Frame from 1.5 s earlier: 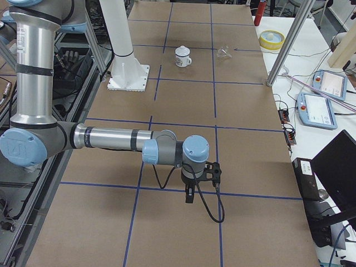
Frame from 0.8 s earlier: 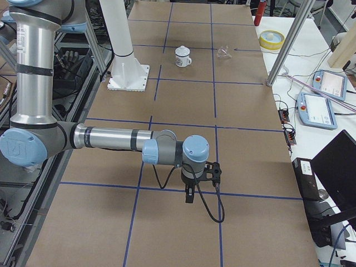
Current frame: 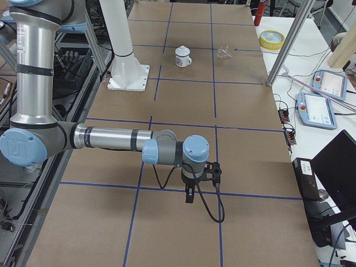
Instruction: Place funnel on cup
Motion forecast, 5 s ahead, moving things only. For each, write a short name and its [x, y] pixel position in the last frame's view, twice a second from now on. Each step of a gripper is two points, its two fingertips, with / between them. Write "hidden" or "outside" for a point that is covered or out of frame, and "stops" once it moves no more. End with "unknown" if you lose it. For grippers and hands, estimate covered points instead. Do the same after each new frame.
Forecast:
robot's left gripper: outside outside/[203, 2] [198, 15]/[198, 20] [198, 26]/[198, 31] [195, 33]/[194, 38] [187, 39]/[187, 46] [182, 44]/[181, 50] [180, 46]/[180, 52] [181, 48]/[181, 53] stops

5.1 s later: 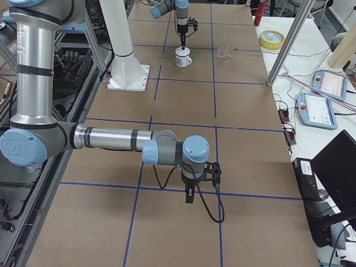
white lid with knob: [182, 51] [185, 47] [187, 43] [190, 40] [191, 42] [193, 44] [194, 47] [194, 50] stops
robot's left gripper: [183, 48]/[183, 52] [183, 48]/[183, 52] [185, 46]/[185, 48] [190, 35]/[191, 38] [191, 35]/[191, 37] [193, 41]/[193, 44] [194, 45]/[194, 48] [195, 47]/[195, 50] [195, 43]/[195, 50] [203, 41]/[207, 46] [216, 47]/[224, 47]

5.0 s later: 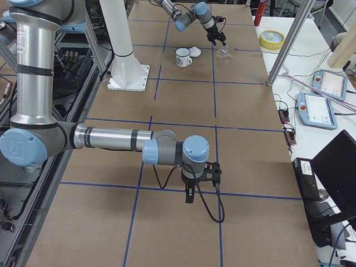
clear funnel: [224, 53] [224, 52] [224, 52] [226, 51] [227, 45] [215, 37] [200, 28] [191, 33] [182, 40] [182, 45] [182, 49]
robot's left gripper: [216, 47]/[224, 47] [224, 48]/[233, 46] [226, 49]/[234, 48] [230, 51]/[231, 51] [232, 45]/[233, 45] [222, 32]/[223, 32] [206, 27]/[207, 27] [188, 39]/[188, 40] [186, 45]/[186, 45] [185, 50]/[185, 51] [186, 50]/[188, 56]

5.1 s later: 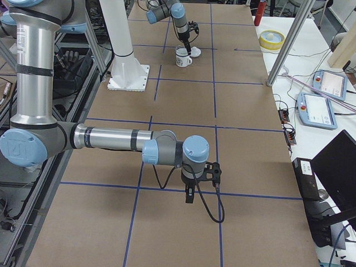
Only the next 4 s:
robot's left gripper: [186, 49]/[189, 56] [188, 47]/[191, 54] [200, 29]/[201, 34] [209, 6]/[208, 12] outside outside outside stops

